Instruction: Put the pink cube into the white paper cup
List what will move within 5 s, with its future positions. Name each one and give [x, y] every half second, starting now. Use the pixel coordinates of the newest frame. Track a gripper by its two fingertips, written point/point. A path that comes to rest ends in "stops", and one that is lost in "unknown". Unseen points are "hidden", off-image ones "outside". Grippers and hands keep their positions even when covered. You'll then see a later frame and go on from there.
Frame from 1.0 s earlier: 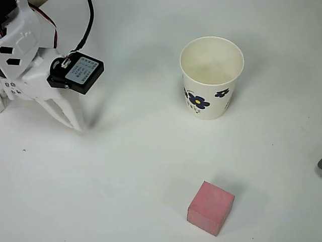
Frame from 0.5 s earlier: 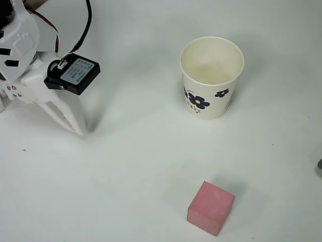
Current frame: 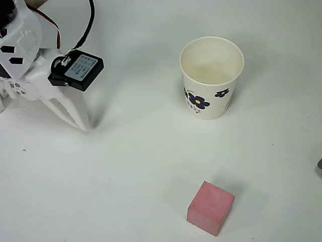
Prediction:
white robot gripper: [86, 130]/[89, 129] [86, 129]/[90, 127] [85, 128]/[88, 127] [96, 136]/[111, 137] [111, 147]/[140, 150] [134, 160]/[173, 166] [159, 174]/[202, 182] [164, 180]/[211, 189] [169, 186]/[220, 195] [175, 191]/[228, 201] [178, 196]/[232, 206]

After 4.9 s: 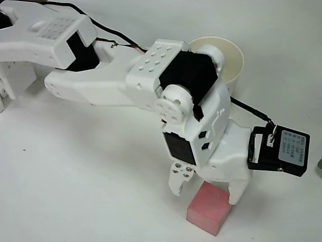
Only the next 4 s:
pink cube: [210, 208] [206, 209] [207, 209] [212, 197] [220, 149] [212, 87] [215, 30] [209, 34] [207, 79]
white robot gripper: [179, 195]/[233, 204] [174, 202]/[229, 212] [185, 205]/[229, 213] [194, 196]/[233, 200] [200, 148]/[241, 150] [191, 89]/[234, 85] [194, 36]/[236, 23] [188, 28]/[229, 18] [182, 29]/[228, 15]

